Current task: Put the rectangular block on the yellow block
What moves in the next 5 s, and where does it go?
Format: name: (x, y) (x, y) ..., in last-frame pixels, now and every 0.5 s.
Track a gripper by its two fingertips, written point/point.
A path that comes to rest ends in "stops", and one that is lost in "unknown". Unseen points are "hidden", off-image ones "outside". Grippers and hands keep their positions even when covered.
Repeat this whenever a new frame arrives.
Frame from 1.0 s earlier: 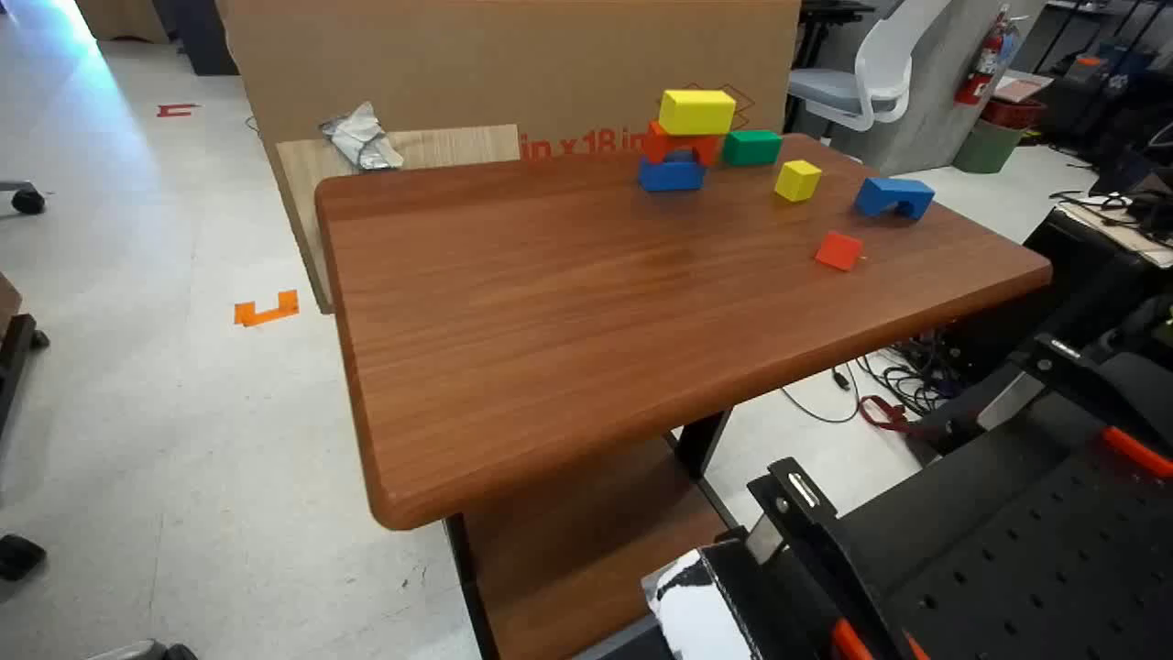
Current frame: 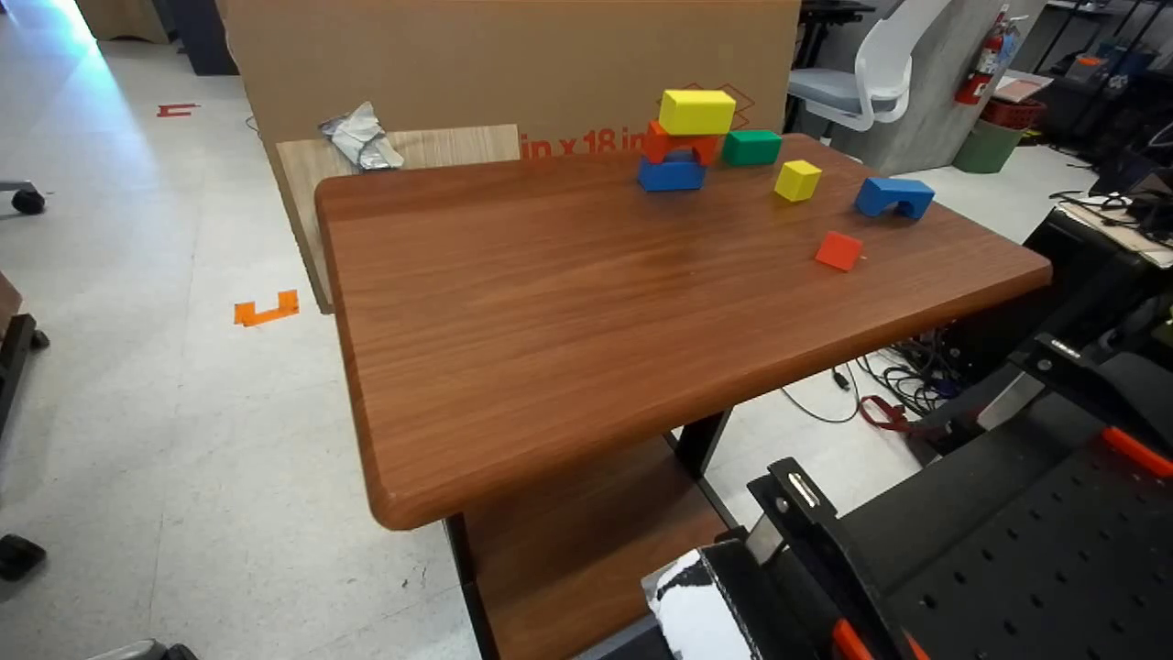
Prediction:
blue arch block: (894, 198) (894, 198) (894, 198) (894, 198) (894, 198) (894, 198) (896, 198) (907, 191) (909, 139) (865, 52) (800, 8)
black robot gripper: outside outside outside (994, 15)/(1094, 34) (918, 101)/(1012, 110) (867, 167)/(956, 170) (864, 195)/(949, 192) (869, 200)/(935, 184) (867, 148)/(936, 131) (823, 60)/(901, 43) outside

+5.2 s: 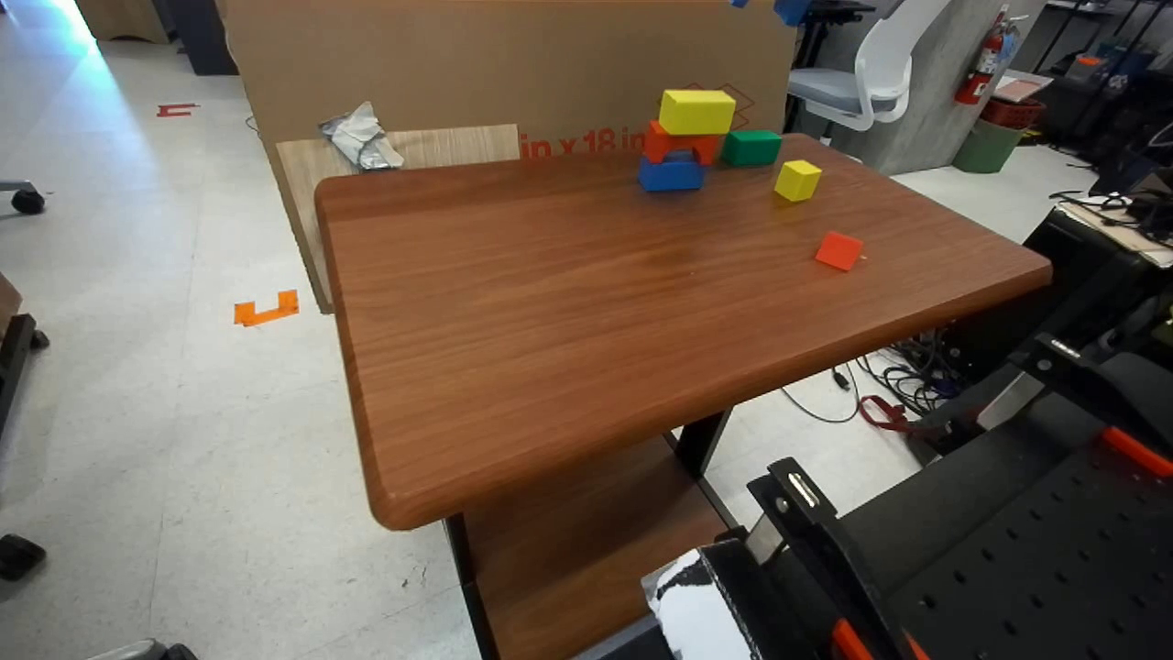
blue arch block: (773, 2) (754, 19) (734, 36) (719, 50) (714, 58) (709, 65) (706, 74) stops
black robot gripper: outside outside outside (675, 56)/(750, 50) (671, 65)/(744, 58) (667, 74)/(739, 65) (660, 75)/(746, 74) outside outside outside outside

